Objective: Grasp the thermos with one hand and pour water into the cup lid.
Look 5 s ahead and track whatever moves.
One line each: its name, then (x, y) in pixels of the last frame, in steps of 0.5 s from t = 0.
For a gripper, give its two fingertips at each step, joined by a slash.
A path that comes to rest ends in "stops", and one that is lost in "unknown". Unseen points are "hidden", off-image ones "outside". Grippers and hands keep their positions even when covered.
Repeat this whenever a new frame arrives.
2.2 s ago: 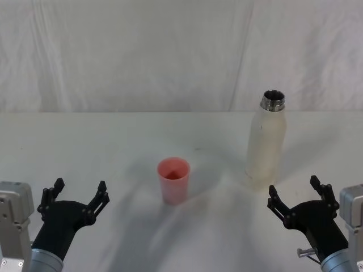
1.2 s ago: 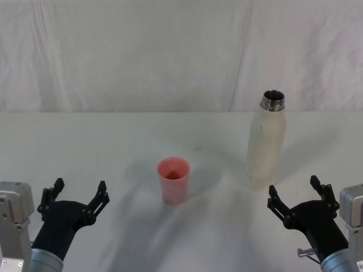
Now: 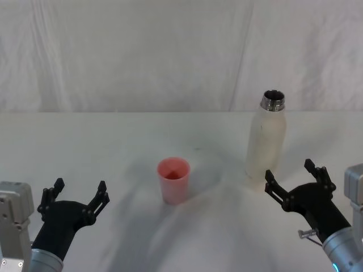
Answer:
robot's right gripper: (268, 167)/(306, 158) (266, 147)/(302, 137) (268, 126)/(304, 118) (263, 119)/(298, 111) (257, 118)/(291, 111) (254, 118)/(288, 111) (254, 118)/(288, 112) (252, 121)/(285, 115) (250, 124)/(282, 119) (249, 128)/(281, 124) (248, 127)/(281, 124)

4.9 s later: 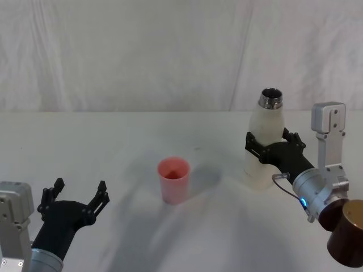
white thermos bottle: (265, 142) (265, 142) (265, 142) (265, 142) (265, 133) (266, 124) (254, 125) (242, 133) (235, 136) stops
robot's right gripper: (248, 127)/(281, 124) (248, 127)/(281, 124) (249, 127)/(280, 124) (249, 127)/(280, 124) (249, 123)/(280, 118) (248, 114)/(280, 100) (235, 125)/(263, 101) (220, 137)/(242, 109) (214, 143)/(233, 113) stops

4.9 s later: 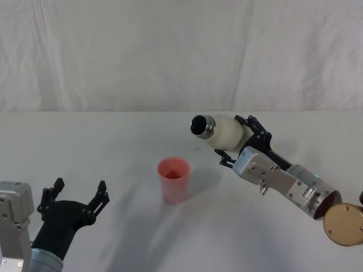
white thermos bottle: (235, 136) (231, 134) (222, 135) (220, 133) (220, 130) (224, 124) (226, 127) stops
robot's right gripper: (215, 142)/(234, 112) (212, 143)/(228, 112) (205, 147)/(215, 115) (204, 146)/(212, 114) (203, 141)/(210, 110) (210, 136)/(216, 106) (211, 140)/(215, 110) stops

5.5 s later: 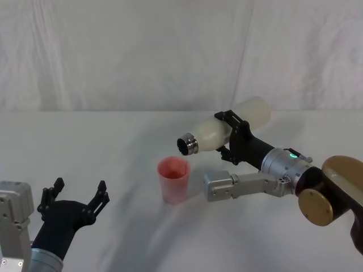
white thermos bottle: (226, 126) (227, 126) (227, 126) (227, 125) (227, 125) (226, 125) (224, 126) (228, 127) (241, 122) (250, 120) (259, 117)
robot's right gripper: (212, 140)/(214, 110) (213, 140)/(215, 110) (213, 140)/(215, 110) (213, 139)/(215, 110) (213, 139)/(215, 109) (212, 139)/(214, 110) (210, 140)/(213, 110) (210, 139)/(218, 107) (223, 132)/(238, 99) (231, 125)/(255, 95) (241, 116)/(269, 93)

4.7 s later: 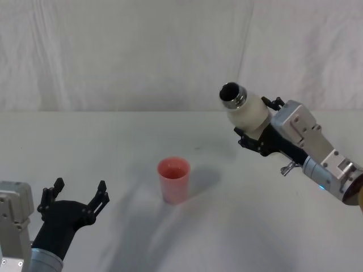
white thermos bottle: (254, 118) (261, 116) (262, 124) (262, 133) (261, 140) (259, 141) stops
robot's right gripper: (235, 122)/(260, 95) (243, 114)/(273, 93) (244, 124)/(274, 108) (245, 127)/(277, 117) (246, 127)/(277, 120) (243, 128)/(274, 121) (242, 129)/(272, 122) stops

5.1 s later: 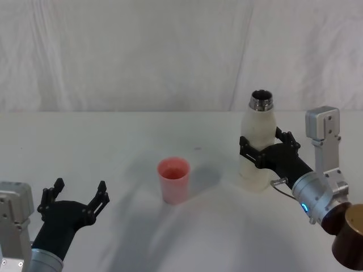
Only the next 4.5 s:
robot's right gripper: (241, 132)/(273, 124) (247, 136)/(279, 128) (250, 139)/(282, 131) (261, 145)/(293, 139) (272, 146)/(306, 141) (274, 141)/(310, 135) (274, 145)/(311, 136) (265, 159)/(301, 149) (258, 167)/(293, 157) (257, 171)/(293, 161)

